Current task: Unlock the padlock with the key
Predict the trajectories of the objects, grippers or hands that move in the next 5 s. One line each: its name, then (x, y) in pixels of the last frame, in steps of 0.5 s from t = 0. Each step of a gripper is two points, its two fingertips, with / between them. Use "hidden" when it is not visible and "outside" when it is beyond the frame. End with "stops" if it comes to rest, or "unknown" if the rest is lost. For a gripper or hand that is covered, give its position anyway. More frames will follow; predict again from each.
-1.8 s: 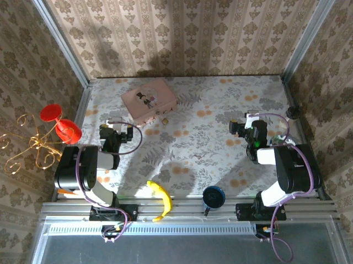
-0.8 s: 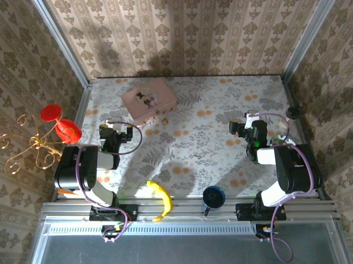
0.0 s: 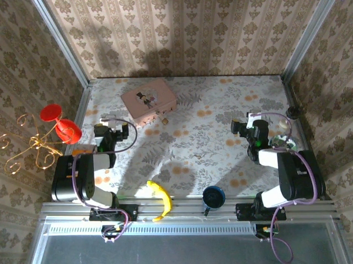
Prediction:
pink case: (149, 102) (149, 102) (149, 102) (151, 103) (154, 103) (158, 104) (168, 108) (174, 110) stops
brass padlock: (163, 119) (163, 119) (163, 119) (165, 120) (166, 121) (169, 123) (176, 129) (180, 133) stops
robot's left gripper: (104, 124)/(123, 123) (103, 114)/(123, 108) (116, 113)/(133, 105) (121, 113)/(134, 106) (127, 109)/(137, 105) (137, 109)/(147, 106) (151, 117)/(162, 113) (142, 114)/(159, 107) (129, 131)/(147, 125) (131, 136)/(149, 130) (131, 138)/(149, 132)
robot's right gripper: (236, 120)/(255, 120) (235, 103)/(254, 106) (193, 94)/(209, 97) (170, 93)/(181, 95) (167, 95)/(174, 97) (177, 99)/(183, 101) (193, 106)/(200, 108) (205, 104)/(216, 107) (211, 145)/(220, 145) (197, 158)/(206, 158) (197, 154)/(205, 155)

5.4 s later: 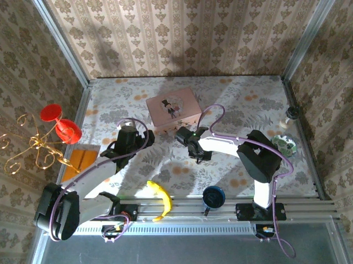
robot's left gripper: (132, 139)/(149, 134) (132, 139)/(149, 134) (132, 140)/(149, 134) (132, 140)/(149, 134) (129, 139)/(147, 134) (130, 139)/(147, 134) (129, 139)/(146, 132) (145, 134)/(160, 131) (170, 135)/(176, 135) (181, 140)/(186, 140) (184, 139)/(187, 139)
robot's right gripper: (199, 154)/(206, 155) (200, 156)/(206, 157) (197, 156)/(207, 157) (193, 155)/(202, 151) (196, 162)/(202, 157) (198, 161)/(199, 160) (200, 151)/(200, 151) (198, 142)/(198, 142) (194, 143)/(194, 143) (192, 143)/(192, 143) (191, 143)/(191, 143)

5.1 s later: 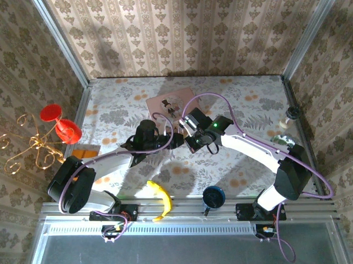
robot's left gripper: (185, 138)/(187, 138) (185, 137)/(187, 137) (185, 137)/(185, 137) (175, 128)/(175, 128) (178, 130)/(178, 130) (180, 130)/(180, 130) stops
robot's right gripper: (191, 143)/(191, 143) (190, 143)/(190, 143) (190, 142)/(190, 142) (192, 144)/(198, 140) (192, 132)/(196, 130) (186, 135)/(189, 132) (184, 138)/(186, 135) (183, 139)/(185, 135) (180, 136)/(182, 133) stops

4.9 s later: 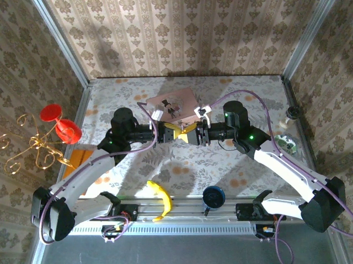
small key: (181, 131) (181, 131) (181, 131) (183, 130) (192, 132) (205, 138) (208, 140) stops
robot's left gripper: (181, 131)/(181, 131) (181, 131)/(181, 131) (180, 129)/(180, 130) (177, 121)/(180, 129) (156, 120)/(173, 121) (163, 139)/(180, 137) (175, 135)/(190, 134) (174, 134)/(185, 134) (175, 133)/(184, 132) stops
robot's right gripper: (181, 136)/(182, 133) (182, 136)/(183, 134) (182, 136)/(183, 135) (183, 134)/(183, 134) (197, 130)/(197, 130) (207, 140)/(207, 140) (210, 142)/(210, 142) (211, 143)/(211, 143) (210, 143)/(210, 143) stops

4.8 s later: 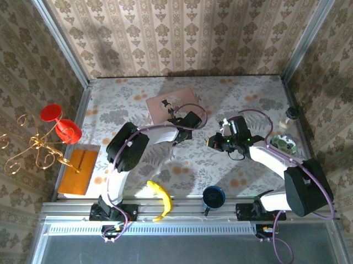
pink case: (174, 110) (174, 110) (174, 110) (177, 111) (180, 112) (182, 112) stops
brass padlock: hidden hidden hidden (188, 135) (191, 136) (194, 135) (196, 134) stops
robot's left gripper: (176, 132)/(184, 132) (176, 131)/(182, 131) (178, 131)/(183, 131) (186, 133)/(191, 132) (190, 136)/(194, 133) (195, 134)/(198, 131) (196, 133)/(200, 130) stops

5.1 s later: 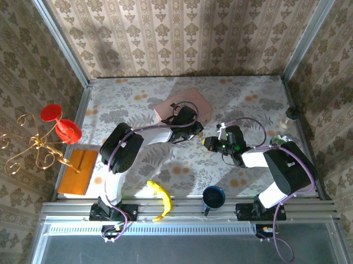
robot's right gripper: (203, 141)/(203, 141) (204, 141)/(204, 141) (203, 140)/(203, 140) (203, 139)/(203, 139) (203, 138)/(203, 138) (203, 137)/(203, 137) (202, 137)/(202, 137) (202, 136)/(202, 136) stops

